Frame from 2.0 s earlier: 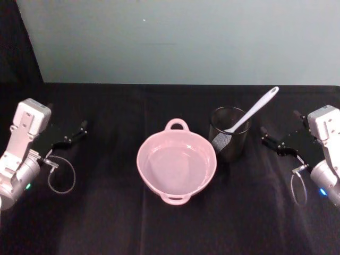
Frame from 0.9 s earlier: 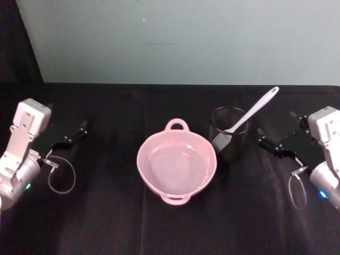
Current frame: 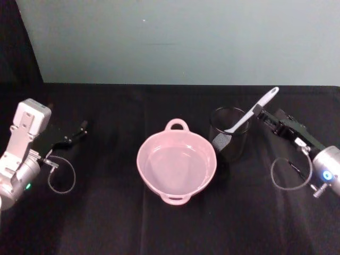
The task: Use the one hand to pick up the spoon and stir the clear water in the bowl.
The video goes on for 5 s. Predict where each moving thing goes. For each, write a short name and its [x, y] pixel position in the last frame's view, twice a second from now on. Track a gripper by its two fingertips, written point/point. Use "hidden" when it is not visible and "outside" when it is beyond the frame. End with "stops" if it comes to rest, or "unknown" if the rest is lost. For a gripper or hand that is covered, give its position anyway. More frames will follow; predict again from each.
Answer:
white silicone spoon: [243, 121] [243, 121] [243, 121] [243, 121] [242, 121] [244, 118] [246, 95] [236, 75] [201, 92] [197, 129] [196, 151]
robot's right gripper: [255, 109]/[276, 112] [249, 100]/[270, 105] [246, 98]/[268, 104] [250, 99]/[264, 102] [256, 101]/[260, 102] [258, 96]/[261, 97] [255, 71]/[258, 69] [239, 51]/[243, 48] [195, 67]/[198, 64] [200, 109]/[203, 106] [195, 131]/[198, 128]

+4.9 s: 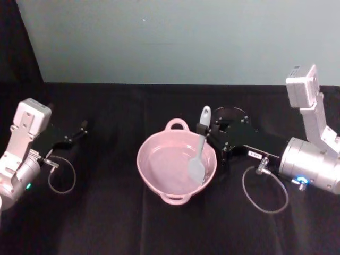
white silicone spoon: [200, 149] [179, 155] [169, 139] [180, 130] [180, 149] [177, 148] [170, 133] [186, 131] [200, 138] [194, 151] [178, 162]
robot's right gripper: [198, 129]/[201, 125] [174, 140]/[177, 136] [164, 118]/[167, 115] [181, 108]/[185, 105] [186, 131]/[189, 127] [162, 139]/[166, 136] [157, 118]/[160, 114] [184, 109]/[188, 106] [194, 123]/[197, 119] [196, 143]/[199, 139] [177, 148]/[180, 144]

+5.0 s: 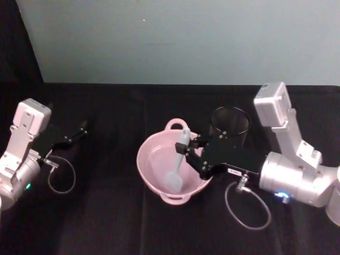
white silicone spoon: [178, 162] [177, 144] [176, 126] [175, 140] [173, 155] [175, 138] [180, 126] [188, 134] [171, 150] [162, 134] [183, 124]
robot's right gripper: [177, 148]/[180, 144] [162, 130]/[164, 126] [175, 110]/[178, 107] [189, 121]/[192, 117] [170, 139]/[173, 135] [160, 120]/[163, 117] [178, 106]/[182, 103] [188, 120]/[192, 117] [169, 133]/[172, 130] [159, 117]/[162, 114] [178, 105]/[182, 102]

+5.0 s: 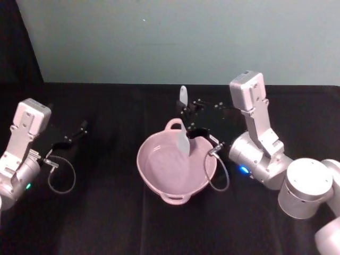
white silicone spoon: [183, 124] [185, 138] [164, 150] [157, 142] [172, 142] [188, 141] [174, 142] [158, 138] [182, 120] [191, 138] [168, 150]
robot's right gripper: [178, 105]/[182, 102] [181, 121]/[185, 117] [157, 134]/[160, 130] [151, 116]/[155, 113] [173, 107]/[176, 104] [188, 119]/[192, 116] [168, 133]/[172, 130] [154, 120]/[158, 116] [178, 102]/[182, 99] [186, 120]/[190, 117] [166, 131]/[170, 128]

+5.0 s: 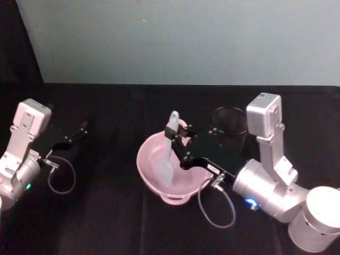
white silicone spoon: [168, 150] [179, 139] [190, 128] [208, 116] [226, 104] [245, 92] [245, 98] [245, 104] [243, 111] [240, 116] [241, 118]
robot's right gripper: [166, 131]/[170, 128] [163, 119]/[167, 116] [188, 108]/[192, 105] [204, 93]/[208, 92] [230, 77]/[234, 76] [258, 64]/[262, 64] [264, 63]/[268, 64] [260, 74]/[263, 75] [256, 88]/[259, 88] [252, 94]/[256, 95] [253, 96]/[256, 97]

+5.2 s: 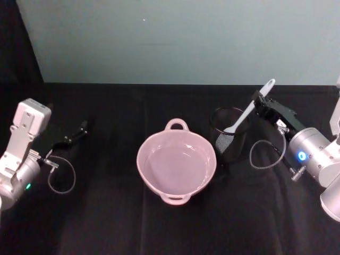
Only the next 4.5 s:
robot's right gripper: [256, 95]/[259, 96] [260, 95]/[263, 96] [260, 100]/[264, 101] [261, 100]/[264, 101] [259, 99]/[265, 101] [253, 96]/[270, 103] [250, 94]/[277, 102] [273, 91]/[309, 91] [317, 104]/outside [322, 116]/outside

